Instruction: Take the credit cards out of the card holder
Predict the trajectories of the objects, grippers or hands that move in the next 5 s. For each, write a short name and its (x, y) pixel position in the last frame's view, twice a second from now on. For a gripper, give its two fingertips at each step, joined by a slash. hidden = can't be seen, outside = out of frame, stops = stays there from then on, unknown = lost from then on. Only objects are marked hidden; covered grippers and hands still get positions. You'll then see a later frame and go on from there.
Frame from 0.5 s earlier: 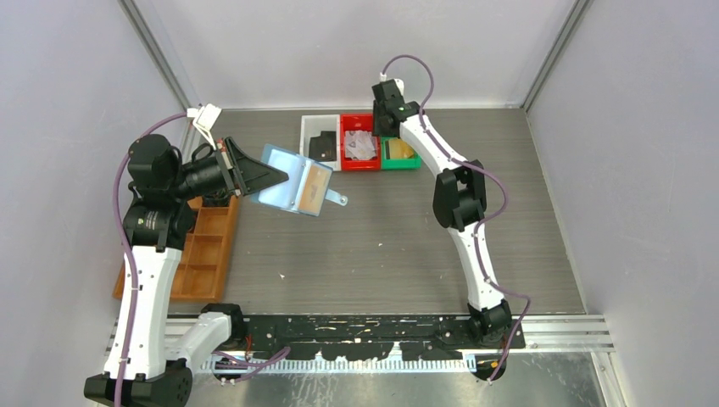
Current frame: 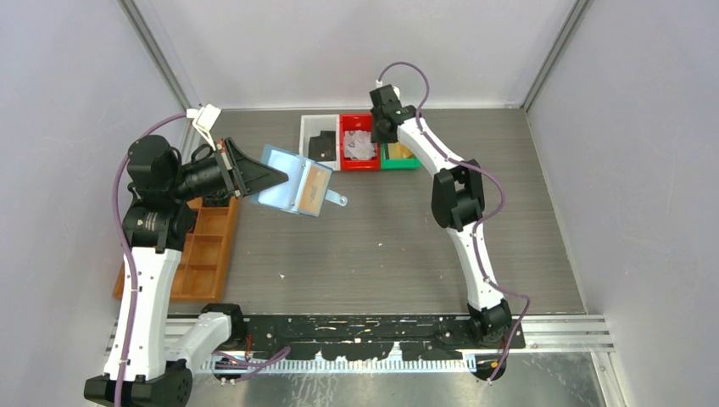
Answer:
blue card holder: (294, 182) (296, 184) (297, 185) (299, 187) (300, 189) (302, 190) (303, 192) (305, 194) (306, 195) stops
gold credit card: (315, 189) (314, 190) (314, 192) (314, 193) (313, 195) (313, 196) (313, 198) (313, 199) stops
white bin: (320, 143) (320, 145) (321, 147) (321, 149) (321, 151) (321, 153) (321, 155) (322, 157) (322, 159) stops
red bin: (359, 143) (360, 145) (360, 147) (360, 150) (361, 152) (361, 154) (361, 157) (361, 159) (362, 161) stops
green bin: (400, 143) (400, 145) (401, 148) (401, 150) (402, 153) (402, 156) (403, 158) (403, 161) (403, 163) stops
robot's left gripper: (286, 174)/(286, 175) (285, 176)/(286, 177) (286, 189)/(287, 190) (286, 198)/(287, 199) (289, 213)/(289, 215) (296, 225)/(296, 226) (296, 221)/(296, 227) (294, 215)/(299, 221) (293, 195)/(297, 199) (288, 178)/(289, 179) (294, 197)/(294, 198)
robot's right gripper: (376, 142)/(382, 142) (380, 163)/(388, 162) (378, 188)/(386, 188) (377, 192)/(400, 193) (341, 167)/(364, 156) (308, 231)/(311, 212) (302, 221)/(302, 221) (318, 164)/(318, 164) (318, 142)/(318, 142) (313, 142)/(313, 142) (317, 154)/(319, 157)

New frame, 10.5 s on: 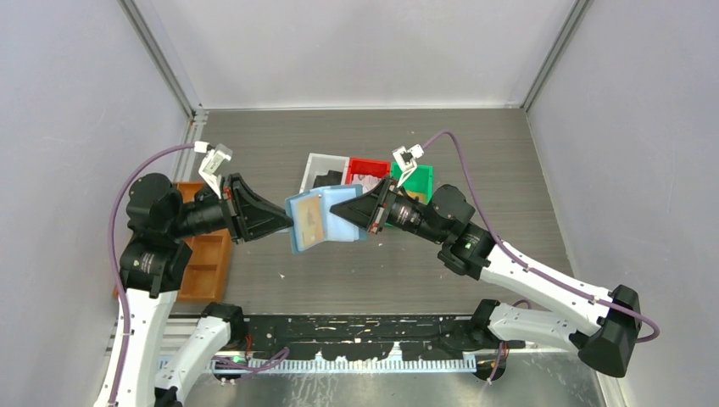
blue card holder: (326, 217) (325, 220) (324, 223) (324, 226) (323, 229) (322, 232) (322, 235) (321, 238) (320, 241) (320, 245) (319, 248)
gold credit card: (309, 220) (309, 223) (309, 225) (309, 228) (308, 231) (308, 233) (308, 236) (308, 238) (308, 241) stops
robot's left gripper: (293, 214)/(294, 218) (293, 214)/(294, 217) (293, 217)/(293, 219) (287, 202)/(289, 205) (288, 203)/(293, 211) (293, 215)/(294, 217) (292, 210)/(293, 212) (294, 214)/(294, 216) (294, 210)/(295, 227) (297, 220)/(296, 230) (297, 232)/(294, 242)
robot's right gripper: (331, 207)/(332, 207) (331, 209)/(332, 208) (331, 207)/(332, 207) (326, 206)/(326, 205) (316, 215)/(317, 214) (316, 213)/(319, 209) (326, 215)/(330, 205) (322, 222)/(322, 221) (315, 237)/(315, 236) (302, 252)/(303, 251) (300, 252)/(300, 250)

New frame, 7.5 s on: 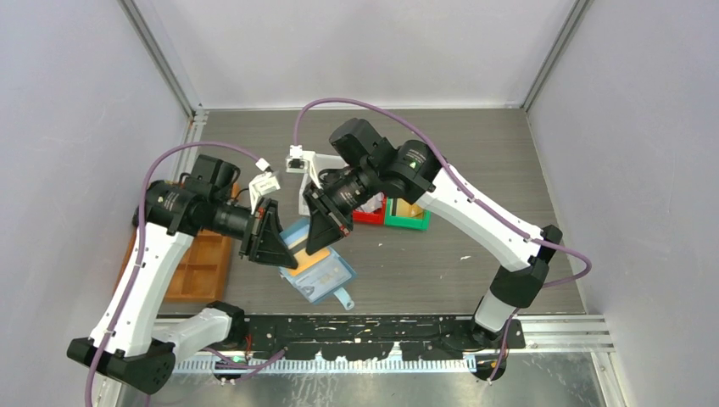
blue card holder: (316, 263) (315, 253) (315, 243) (315, 233) (314, 223) (314, 213) (313, 203) (314, 202) (316, 198) (311, 193) (311, 193)
gold credit card: (307, 259) (307, 249) (308, 239) (308, 230) (309, 220) (309, 210) (310, 201) (312, 199) (318, 197) (320, 199) (328, 195)
robot's left gripper: (299, 261)/(299, 265) (302, 262)/(301, 266) (306, 253)/(306, 254) (309, 213)/(310, 214) (310, 206)/(311, 207) (310, 206)/(311, 207) (310, 204)/(310, 205) (310, 203)/(310, 204) (311, 195)/(311, 195) stops
robot's right gripper: (308, 250)/(309, 249) (305, 258)/(306, 256) (308, 220)/(319, 211) (333, 188)/(336, 189) (314, 204)/(317, 206) (318, 209)/(321, 211) (314, 201)/(316, 202) (317, 201)/(317, 201) stops

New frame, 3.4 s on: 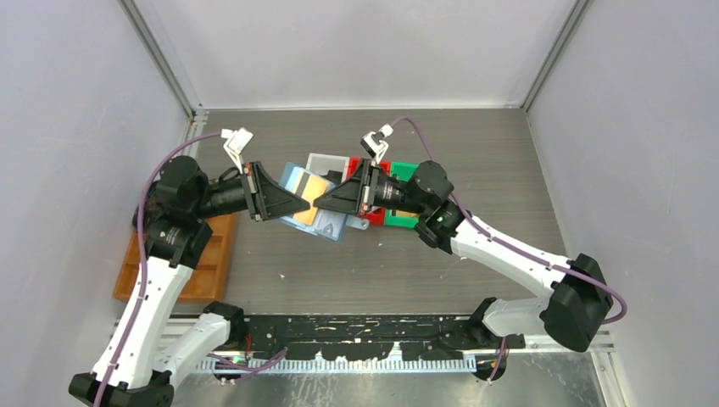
blue card holder: (313, 202) (317, 199) (311, 193) (312, 193) (304, 189) (302, 192) (301, 194) (301, 196) (304, 198) (312, 204) (312, 210)
gold credit card: (310, 199) (318, 197) (320, 199) (320, 197) (362, 190) (398, 202) (408, 205) (408, 206) (406, 205) hidden hidden
robot's left gripper: (309, 203)/(309, 204) (312, 197)/(312, 197) (310, 194)/(310, 195) (308, 193)/(309, 194) (299, 190)/(301, 191) (296, 193)/(298, 195) (296, 195)/(297, 196) (295, 197)/(296, 199) (297, 199)/(298, 200) (301, 203)/(300, 205) (300, 211)/(299, 213)
robot's right gripper: (315, 200)/(315, 200) (322, 199)/(322, 199) (325, 203)/(325, 204) (319, 199)/(319, 199) (363, 193)/(363, 193) (410, 207)/(411, 207) (417, 198)/(417, 198) (407, 200)/(419, 199) (363, 179)/(384, 183) (345, 215)/(350, 209) (362, 228)/(365, 209)

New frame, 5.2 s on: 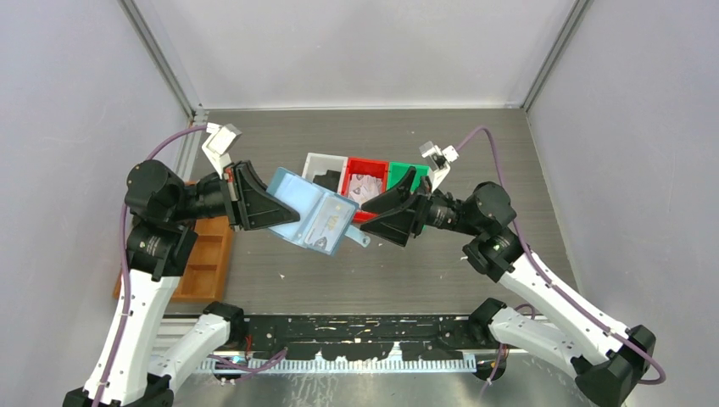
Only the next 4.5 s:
robot's left gripper: (300, 212)/(299, 213) (299, 211)/(298, 213) (299, 211)/(298, 213) (299, 211)/(298, 212) (298, 209)/(297, 211) (296, 208)/(295, 210) (296, 207)/(295, 209) (298, 206)/(297, 208) (293, 197)/(299, 212) (297, 205)/(302, 215)
robot's right gripper: (361, 222)/(362, 204) (352, 224)/(352, 210) (345, 227)/(346, 214) (343, 228)/(343, 214) (339, 226)/(339, 214) (330, 219)/(331, 208) (326, 220)/(324, 209) (322, 228)/(315, 214) (311, 218)/(312, 217) (335, 216)/(337, 215)

